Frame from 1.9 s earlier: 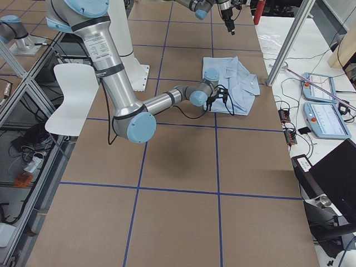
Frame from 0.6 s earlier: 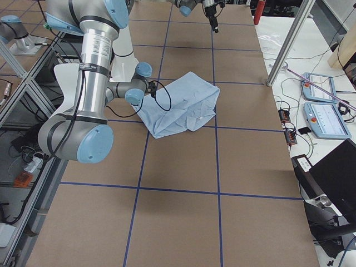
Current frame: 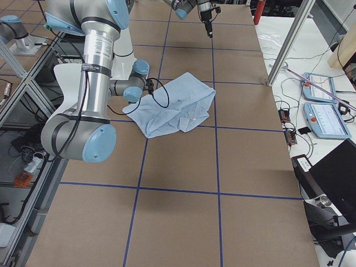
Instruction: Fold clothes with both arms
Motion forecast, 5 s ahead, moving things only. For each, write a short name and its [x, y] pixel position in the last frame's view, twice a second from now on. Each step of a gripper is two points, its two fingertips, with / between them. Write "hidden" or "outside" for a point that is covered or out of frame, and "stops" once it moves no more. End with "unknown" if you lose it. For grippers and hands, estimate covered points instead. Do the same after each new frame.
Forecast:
light blue shirt: [173, 106] [173, 106] [173, 106] [173, 106] [174, 106] [174, 105] [182, 99] [190, 94] [197, 91] [204, 88] [206, 87]
robot's left gripper: [205, 41]/[207, 43] [186, 63]/[188, 66] [184, 73]/[188, 77] [185, 74]/[188, 77] [186, 75]/[188, 77] [189, 73]/[189, 73] [203, 66]/[203, 66] [225, 65]/[225, 65] [238, 67]/[238, 67] [240, 67]/[240, 67] [236, 55]/[238, 59]
robot's right gripper: [137, 95]/[137, 102] [163, 87]/[163, 100] [169, 86]/[169, 100] [170, 86]/[170, 100] [170, 86]/[170, 100] [171, 85]/[171, 99] [173, 86]/[173, 100] [176, 87]/[175, 101] [178, 87]/[177, 101] [182, 86]/[181, 100] [187, 83]/[187, 96]

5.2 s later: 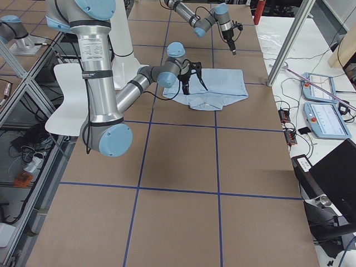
robot's left gripper: [229, 49]/[232, 53] [215, 38]/[216, 41] [212, 38]/[213, 42] [211, 39]/[212, 42] [211, 39]/[212, 42] [211, 38]/[212, 42] [209, 40]/[210, 43] [208, 42]/[209, 45] stops
robot's right gripper: [187, 80]/[188, 92] [181, 79]/[183, 88] [176, 81]/[179, 88] [175, 84]/[178, 91] [175, 87]/[179, 94] [183, 94]/[187, 100] [180, 108]/[184, 116] [191, 95]/[196, 102] [202, 83]/[207, 90] [204, 86]/[209, 93] [202, 93]/[208, 99]

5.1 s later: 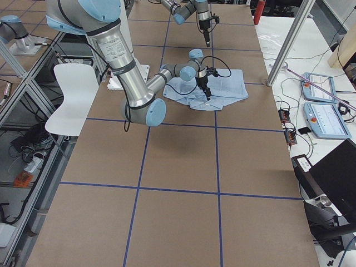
robot's left gripper: [207, 44]/[208, 48] [206, 46]/[207, 49] [204, 47]/[205, 50] [184, 57]/[187, 61] [169, 67]/[171, 71] [168, 68]/[170, 72] [168, 69]/[170, 72] [170, 70]/[170, 71] [172, 69]/[172, 69] stops
robot's right gripper: [203, 94]/[209, 100] [207, 103]/[214, 109] [205, 101]/[212, 108] [193, 93]/[197, 103] [185, 89]/[188, 100] [183, 87]/[185, 98] [183, 86]/[185, 98] [183, 86]/[185, 98] [181, 86]/[181, 97] [171, 85]/[167, 95] [169, 85]/[162, 94]

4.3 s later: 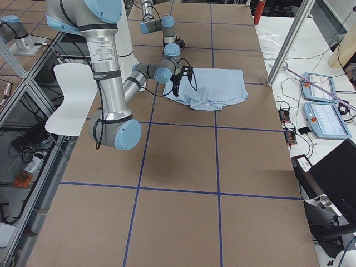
robot's left gripper: [172, 69]/[172, 69] [172, 68]/[172, 69] [172, 69]/[172, 69] [172, 69]/[172, 69] [172, 69]/[172, 69] [173, 69]/[173, 69] [172, 69]/[172, 69] [173, 69]/[173, 69] [173, 69]/[173, 69] [172, 68]/[172, 68] [165, 60]/[165, 60]
robot's right gripper: [176, 85]/[174, 96] [169, 85]/[163, 94] [170, 85]/[162, 93] [172, 87]/[164, 95] [172, 91]/[165, 98] [171, 91]/[164, 98] [171, 91]/[163, 98] [170, 92]/[165, 97] [169, 92]/[169, 92] [169, 86]/[169, 86] [163, 80]/[163, 80]

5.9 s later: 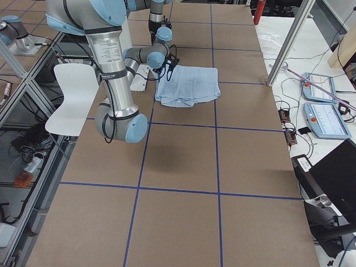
light blue shirt: [185, 84] [188, 84] [192, 84] [194, 83] [195, 83] stops
robot's left gripper: [154, 52]/[154, 52] [173, 52]/[173, 52] [190, 55]/[190, 55] [200, 56]/[200, 56] [206, 57]/[206, 57] [210, 62]/[210, 62] [211, 64]/[211, 64] [212, 62]/[213, 63] [218, 51]/[222, 55] [221, 32]/[223, 36] [217, 10]/[215, 15]
robot's right gripper: [159, 74]/[159, 74] [179, 77]/[179, 77] [194, 79]/[194, 79] [206, 83]/[205, 83] [211, 81]/[211, 82] [214, 85]/[214, 85] [216, 88]/[216, 88] [217, 84]/[214, 90] [220, 81]/[216, 91] [231, 103]/[231, 114] [230, 132]/[234, 146]

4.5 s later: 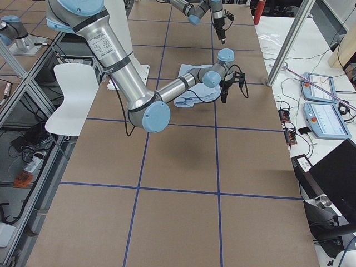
robot's left gripper: [221, 30]/[222, 34] [216, 8]/[214, 13] [209, 1]/[206, 6] outside/[205, 5] outside/[200, 2] outside/[197, 2] stops
robot's right gripper: [231, 105]/[232, 117] [229, 135]/[234, 150] [214, 162]/[219, 179] [208, 172]/[211, 191] [207, 167]/[205, 186] [199, 164]/[196, 184] [192, 170]/[189, 190] stops

